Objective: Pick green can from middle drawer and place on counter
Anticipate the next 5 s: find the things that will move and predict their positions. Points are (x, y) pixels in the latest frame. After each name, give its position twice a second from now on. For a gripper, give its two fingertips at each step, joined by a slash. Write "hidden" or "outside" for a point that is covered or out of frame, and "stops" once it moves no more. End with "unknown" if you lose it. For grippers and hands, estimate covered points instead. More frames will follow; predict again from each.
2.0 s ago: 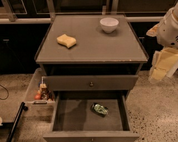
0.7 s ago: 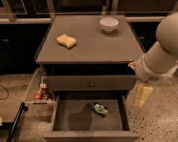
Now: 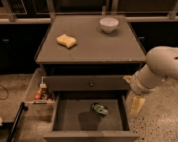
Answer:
robot gripper with yellow fingers: (133, 115)/(124, 77) (130, 116)/(124, 79) (125, 118)/(124, 83) (118, 121)/(119, 88) (112, 125)/(114, 94) (112, 127)/(114, 97) (112, 128)/(115, 99) (110, 125)/(115, 99) (107, 123)/(116, 98) (105, 122)/(113, 97) (102, 122)/(110, 98)

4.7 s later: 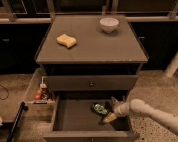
crumpled green can: (100, 109) (100, 109) (100, 109) (100, 109) (100, 108) (101, 109) (102, 109) (105, 107) (109, 104) (111, 101) (112, 101)
robot gripper with yellow fingers: (104, 122)/(112, 97) (102, 122)/(109, 98) (100, 121)/(106, 100) (99, 119)/(105, 102) (99, 115)/(103, 104) (100, 114)/(103, 104) (100, 115)/(104, 105) (104, 113)/(108, 103) (108, 110)/(111, 99) (111, 108)/(113, 96) (112, 108)/(114, 96)

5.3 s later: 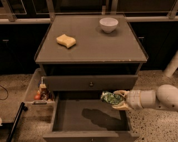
crumpled green can: (112, 98) (114, 83) (116, 62) (114, 58) (113, 52) (111, 43) (110, 35) (109, 35) (108, 37) (108, 38) (108, 38)
robot gripper with yellow fingers: (112, 106)/(114, 92) (115, 92)/(116, 76) (117, 72)/(118, 55) (115, 68)/(116, 51) (113, 60)/(115, 45) (111, 51)/(115, 37) (109, 42)/(114, 29) (108, 42)/(114, 30) (107, 43)/(114, 32) (107, 44)/(114, 34) (107, 44)/(113, 34)

